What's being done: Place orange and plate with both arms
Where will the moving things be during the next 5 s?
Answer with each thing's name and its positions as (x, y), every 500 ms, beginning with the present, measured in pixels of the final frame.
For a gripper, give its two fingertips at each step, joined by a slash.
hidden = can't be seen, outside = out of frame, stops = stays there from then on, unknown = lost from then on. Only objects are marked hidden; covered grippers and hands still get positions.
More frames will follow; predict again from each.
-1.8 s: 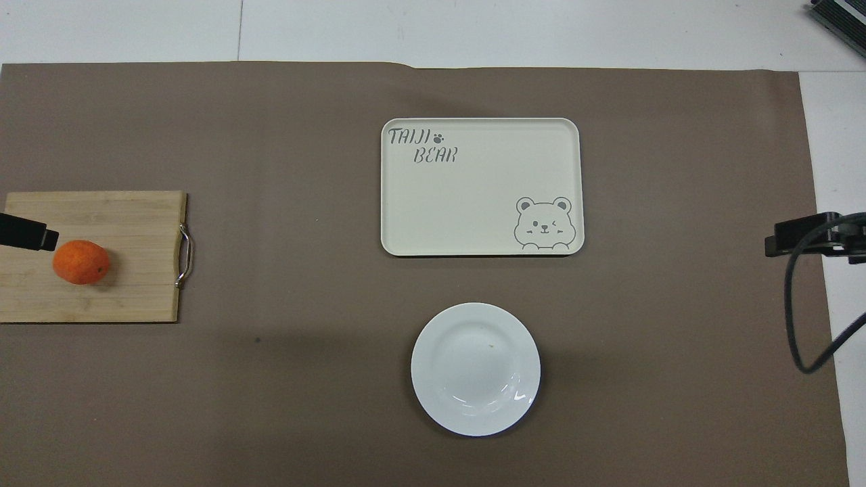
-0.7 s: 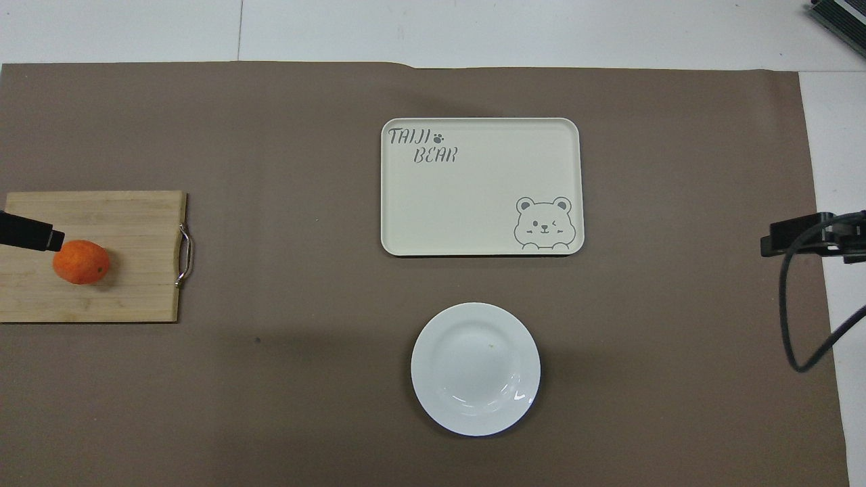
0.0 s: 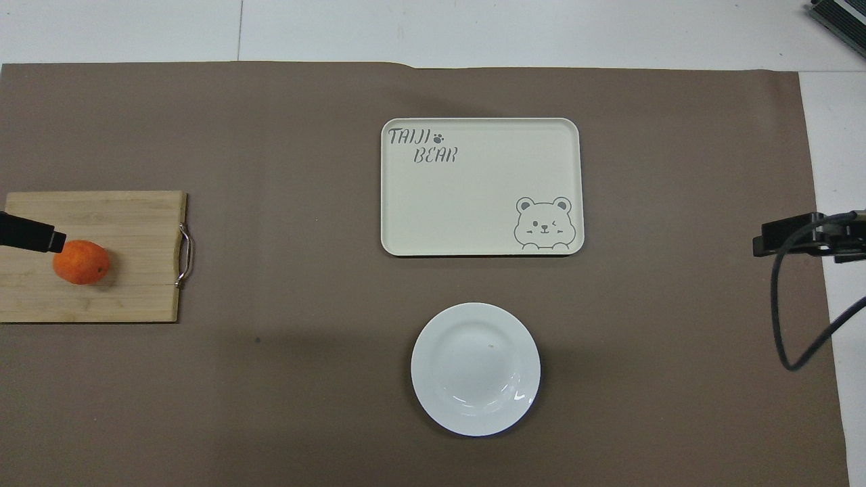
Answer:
orange: (81, 262) (81, 262) (81, 262) (81, 262) (81, 262) (83, 262) (91, 257) (139, 232) (291, 259) (401, 321) hidden
robot's left gripper: (54, 242)/outside (54, 242)/outside (47, 235)/outside (61, 239)/(0, 228) (92, 248)/(40, 239) (100, 263)/(50, 255) (102, 260)/(64, 253) (162, 239)/(124, 222) (307, 271)/(277, 243) (416, 326)/(384, 300) (482, 370)/(448, 346)
robot's right gripper: (835, 254)/(759, 248) (803, 262)/(733, 256) (773, 275)/(710, 276) (730, 266)/(676, 267) (673, 281)/(627, 279) (617, 318)/(579, 317) (588, 331)/(551, 332) stops

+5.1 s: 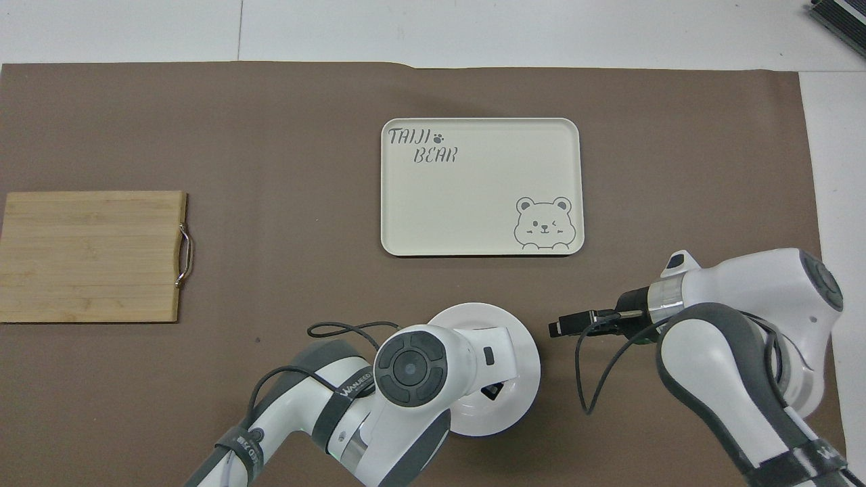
orange: hidden hidden (505, 365) (492, 389) (488, 395) (486, 398) (473, 399) (432, 340) (425, 329) (432, 270) (445, 244)
white plate: (475, 369) (475, 369) (475, 369) (475, 369) (475, 369) (475, 369) (467, 370) (464, 351) (459, 331) (457, 292) (475, 246)
robot's left gripper: (486, 373)/(452, 349) (489, 372)/(455, 349) (494, 368)/(450, 338) (405, 290)/(353, 268) (290, 242)/(230, 225) (191, 216)/(118, 199) (96, 219)/(12, 198) (84, 225)/(2, 204) (101, 222)/(21, 214) stops
robot's right gripper: (590, 330)/(552, 331) (587, 326)/(550, 325) (580, 327)/(543, 327) (552, 334)/(516, 332) (543, 353)/(506, 352) (537, 368)/(504, 366) (519, 367)/(512, 367) (513, 349)/(509, 348) (507, 323)/(504, 323) (505, 287)/(501, 287) (529, 248)/(527, 247)

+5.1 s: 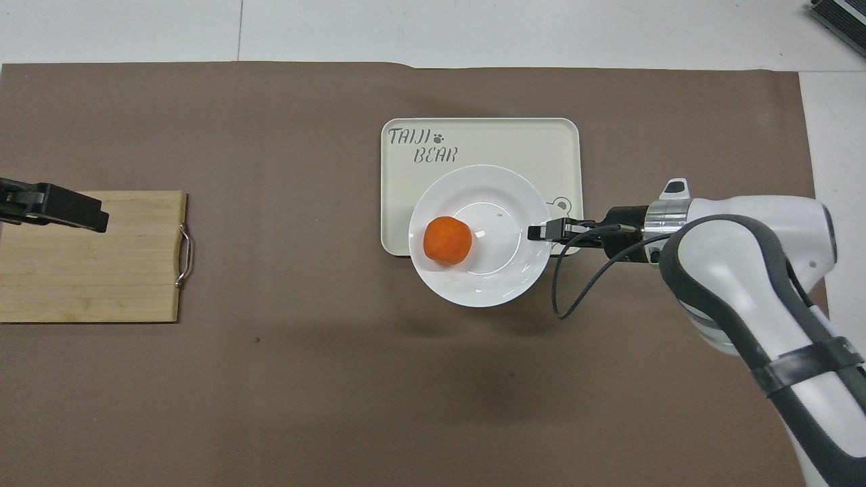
orange: (448, 241) (445, 172) (444, 195) (443, 197) (445, 193) stops
white plate: (480, 235) (478, 178) (471, 188) stops
robot's right gripper: (532, 235)/(530, 234) (529, 183)/(526, 182) (519, 190)/(517, 189) (517, 193)/(514, 193) (518, 189)/(515, 189) (522, 196)/(514, 194) (558, 194)/(529, 197) (624, 176)/(580, 182) (676, 202)/(624, 189) (767, 231)/(710, 208) (840, 248)/(770, 230)

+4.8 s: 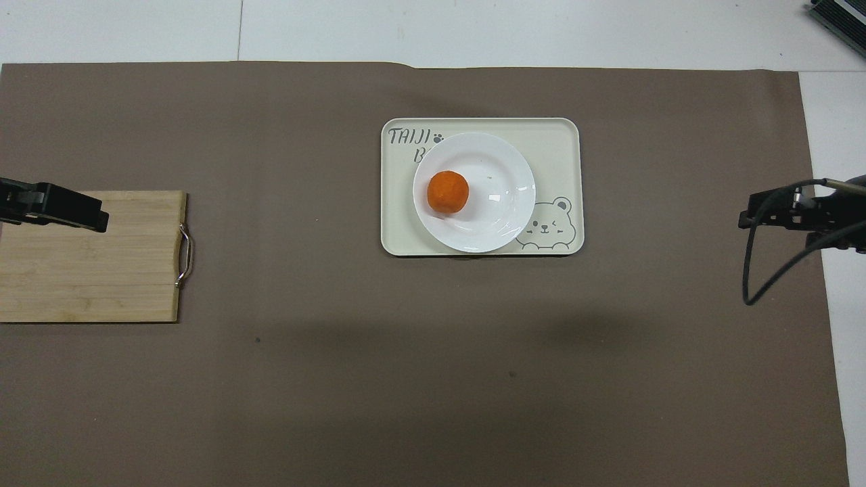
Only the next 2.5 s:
robot's right gripper: (807, 240)/(744, 220) outside/(811, 238) outside/(806, 244) outside/(805, 245) outside/(804, 247) outside/(797, 247)

